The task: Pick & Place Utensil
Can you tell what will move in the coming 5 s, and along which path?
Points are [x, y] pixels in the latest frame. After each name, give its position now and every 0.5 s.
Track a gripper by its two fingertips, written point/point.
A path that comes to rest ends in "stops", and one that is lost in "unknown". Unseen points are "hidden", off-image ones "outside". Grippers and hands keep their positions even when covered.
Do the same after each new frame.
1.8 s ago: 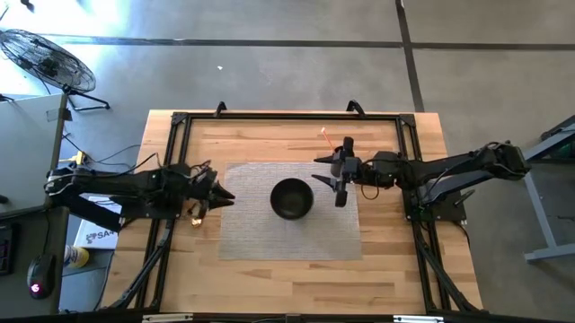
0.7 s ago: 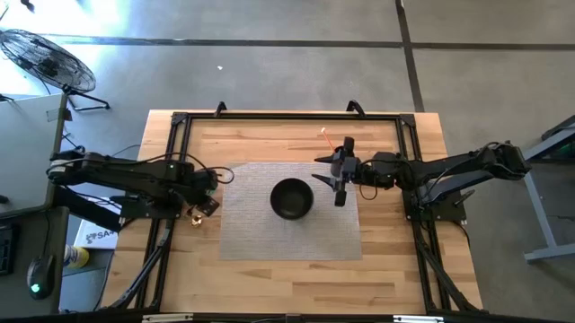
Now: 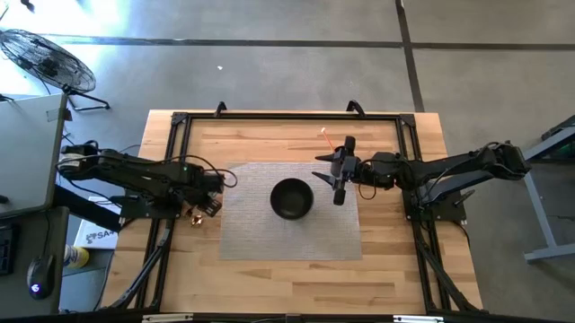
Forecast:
gold spoon with green handle: [204, 208] [203, 205] [230, 193] [252, 185] [264, 183] [270, 181] [275, 180] [280, 183] [296, 197] [297, 198] [301, 198]
robot's left gripper: [201, 205]/[205, 208] [205, 204]/[206, 204] [232, 193]/[232, 193] [256, 183]/[256, 184] [269, 183]/[269, 183] [276, 178]/[276, 178] [278, 177]/[278, 177] [284, 182]/[284, 182] [303, 196]/[303, 196] stops

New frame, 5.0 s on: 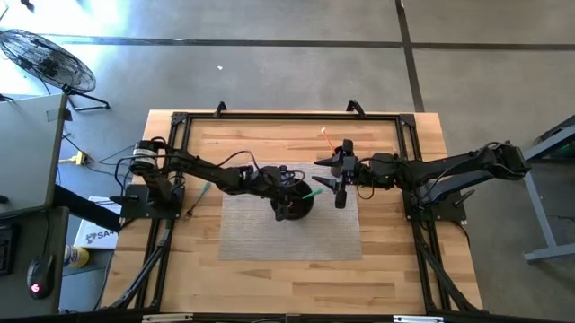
robot's left gripper: [303, 197]/[304, 199] [294, 193]/[294, 196] [240, 192]/[241, 195] [204, 200]/[206, 202] [197, 199]/[200, 201] [198, 201]/[200, 203] [201, 204]/[203, 207] [196, 207]/[197, 209] [193, 204]/[195, 207] [187, 208]/[189, 210] [195, 216]/[197, 219]

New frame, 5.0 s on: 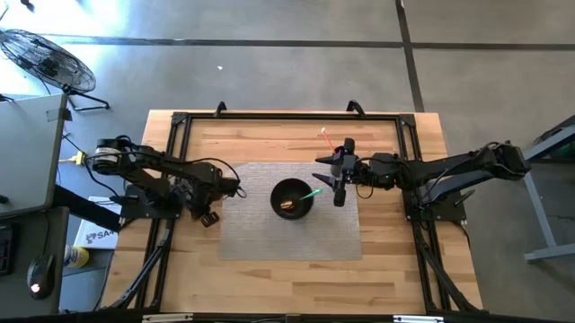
robot's left gripper: [195, 216]/[197, 219] [210, 219]/[211, 222] [204, 206]/[204, 209] [205, 207]/[205, 210] [205, 210]/[204, 213] [207, 209]/[205, 211] [205, 211]/[203, 213] [209, 209]/[208, 210] [218, 206]/[218, 206] [238, 204]/[238, 204] [281, 184]/[281, 184]
robot's right gripper: [313, 174]/[315, 161] [313, 174]/[315, 161] [313, 174]/[315, 161] [313, 174]/[315, 161] [313, 173]/[315, 161] [313, 174]/[315, 161] [313, 174]/[315, 161] [313, 174]/[315, 161] [313, 174]/[315, 161] [316, 185]/[318, 173] [330, 197]/[333, 186]

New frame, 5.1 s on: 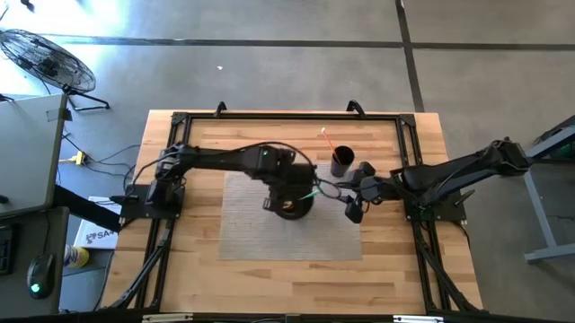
gold spoon with green handle: [301, 198] [301, 198] [301, 198] [300, 199] [295, 199] [288, 198] stops
gold fork with teal handle: hidden [285, 195] [284, 196] [282, 197] [280, 198] [277, 198] [274, 199] [271, 199] stops
black bowl: [292, 199] [292, 199] [292, 199] [291, 199] [286, 199] [279, 198] stops
robot's left gripper: [284, 183]/[284, 183] [289, 186]/[289, 186] [288, 193]/[288, 193] [292, 194]/[292, 194] [293, 197]/[293, 197] [286, 197]/[286, 197] [282, 189]/[282, 189] [277, 198]/[277, 198] [280, 199]/[280, 199] [276, 196]/[276, 199] [267, 187]/[267, 189]

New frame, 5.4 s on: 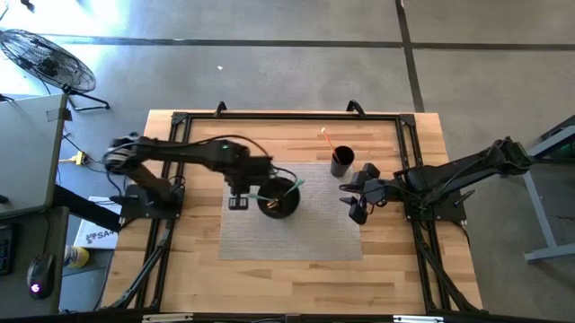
gold fork with teal handle: [266, 199] [266, 199] [266, 199] [271, 200] [277, 200] stops
black bowl: [279, 198] [279, 198] [279, 198] [283, 198] [288, 197] stops
robot's left gripper: [246, 185]/[246, 188] [241, 200]/[241, 202] [256, 202]/[256, 204] [264, 203]/[264, 205] [269, 204]/[269, 206] [269, 205]/[269, 207] [260, 200]/[260, 203] [264, 193]/[264, 195] [247, 178]/[247, 180] [241, 176]/[242, 179] [234, 180]/[234, 182]
robot's right gripper: [340, 199]/[343, 189] [337, 200]/[340, 190] [331, 199]/[333, 188] [330, 199]/[332, 187] [330, 199]/[332, 187] [330, 199]/[332, 187] [330, 190]/[333, 178] [325, 189]/[328, 177] [330, 181]/[330, 175] [335, 186]/[335, 186] [347, 184]/[347, 184]

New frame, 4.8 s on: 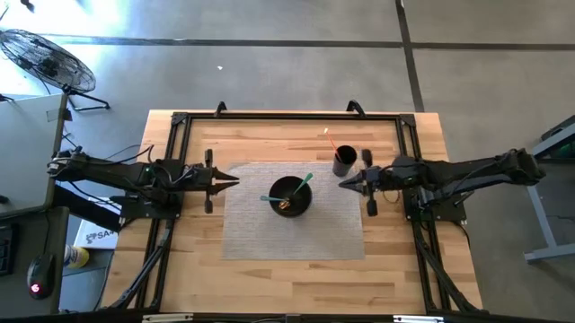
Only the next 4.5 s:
robot's left gripper: [239, 178]/[240, 181] [228, 178]/[228, 181] [221, 175]/[222, 178] [221, 178]/[221, 181] [225, 183]/[225, 185] [226, 198]/[226, 200] stops
robot's right gripper: [338, 186]/[338, 186] [355, 188]/[355, 188] [361, 180]/[361, 180] [362, 186]/[362, 186] [361, 188]/[360, 187] [360, 182]/[360, 182] stops

